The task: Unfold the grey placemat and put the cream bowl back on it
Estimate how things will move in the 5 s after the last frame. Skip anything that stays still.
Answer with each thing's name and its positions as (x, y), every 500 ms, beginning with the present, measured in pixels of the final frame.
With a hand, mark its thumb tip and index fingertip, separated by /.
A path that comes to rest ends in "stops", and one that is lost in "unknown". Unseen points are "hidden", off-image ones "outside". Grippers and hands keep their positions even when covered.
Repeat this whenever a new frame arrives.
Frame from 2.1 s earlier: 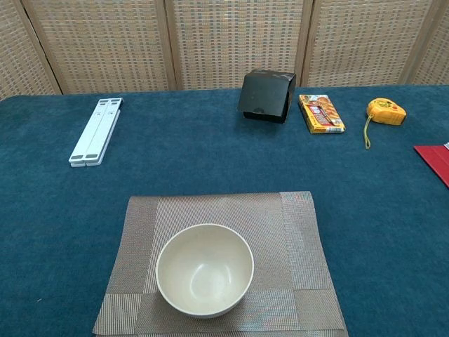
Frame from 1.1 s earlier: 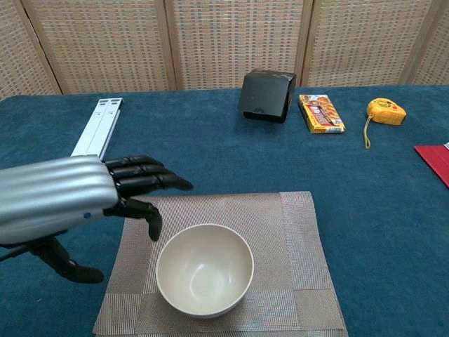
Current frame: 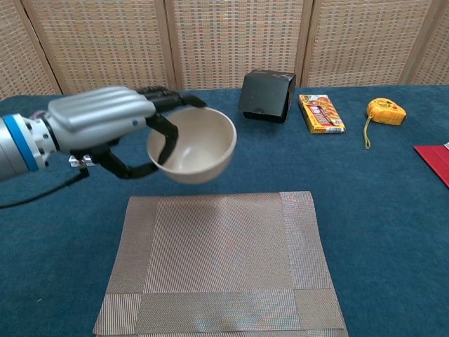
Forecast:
cream bowl: (192, 145) (39, 108) (27, 144) (26, 155) stops
grey woven placemat: (221, 265) (221, 265) (221, 265) (221, 265) (221, 265) (221, 265) (222, 265) (225, 262) (236, 256) stops
left robot hand: (154, 167)/(161, 161) (20, 127)/(23, 114) (3, 147)/(6, 119) (16, 194)/(41, 154) (43, 267)/(95, 231) (70, 320)/(101, 302) (86, 329)/(115, 314) (100, 328)/(124, 316) (116, 315)/(130, 311) (121, 308)/(126, 308) (129, 301)/(134, 301)

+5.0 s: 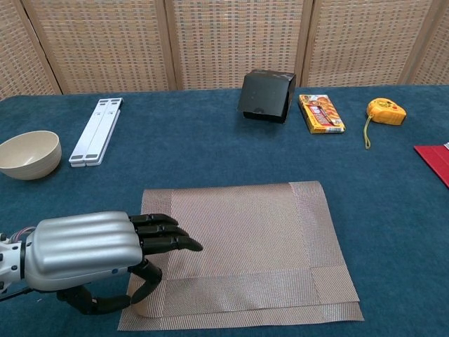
grey woven placemat: (238, 253) (238, 253) (237, 243) (237, 211) (235, 216) (235, 222) (235, 222) (235, 222) (235, 222) (234, 221) (231, 216)
left robot hand: (129, 301)/(134, 301) (145, 267)/(150, 267) (178, 155)/(183, 151) (169, 109)/(172, 105) (142, 88)/(141, 58) (126, 71)/(121, 3) outside outside outside outside outside
right robot hand: outside outside outside outside outside outside (448, 228)/(394, 166) (411, 300)/(323, 241) (387, 314)/(297, 264) (369, 311)/(281, 263) (346, 297)/(267, 255)

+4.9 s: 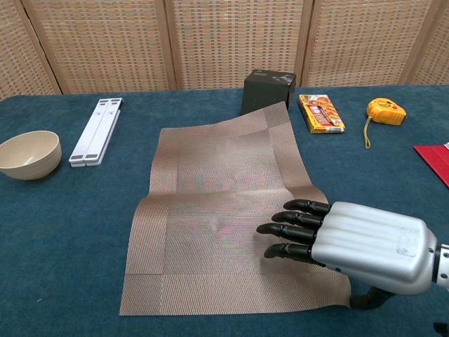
grey woven placemat: (233, 219) (223, 206) (231, 226) (277, 239) (325, 221) (306, 207) stops
left robot hand: outside outside outside outside outside outside (20, 157)/(42, 78) (106, 231)/(169, 154) (148, 267)/(218, 204) (162, 265)/(226, 208) (174, 259)/(231, 211)
right robot hand: (352, 303)/(267, 255) (319, 276)/(267, 255) (316, 265)/(309, 267) (382, 258)/(374, 261) (411, 169)/(398, 164) (387, 118)/(362, 102) (448, 105)/(394, 54) outside outside outside outside

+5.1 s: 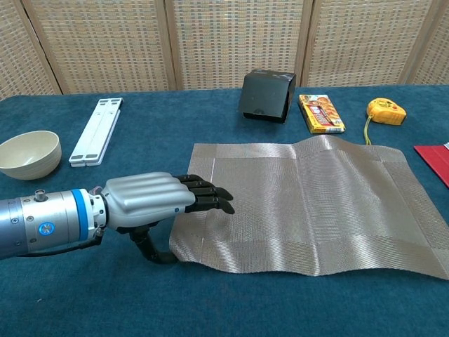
cream bowl: (28, 155) (28, 155) (28, 155) (28, 155) (28, 155) (28, 155) (28, 155) (28, 155) (29, 153) (34, 144) (95, 141)
grey woven placemat: (309, 209) (310, 209) (309, 209) (293, 222) (254, 244) (242, 249) stops
left robot hand: (177, 258)/(232, 212) (192, 236)/(234, 211) (197, 228)/(209, 225) (172, 244)/(181, 242) (111, 278)/(122, 278) (82, 274)/(102, 257) (21, 192)/(57, 118) (2, 164)/(19, 120) (13, 175)/(25, 150) (26, 166)/(26, 150) (80, 168)/(82, 153)

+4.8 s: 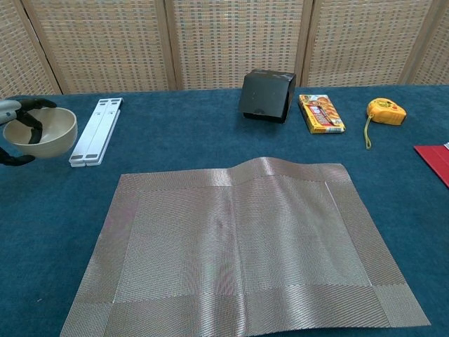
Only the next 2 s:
cream bowl: (41, 133) (175, 154) (243, 211) (235, 214) (230, 216)
left robot hand: (33, 158)/(32, 143) (152, 182)/(156, 168) (212, 237)/(218, 225) (195, 239)/(244, 191) (184, 240)/(260, 171)

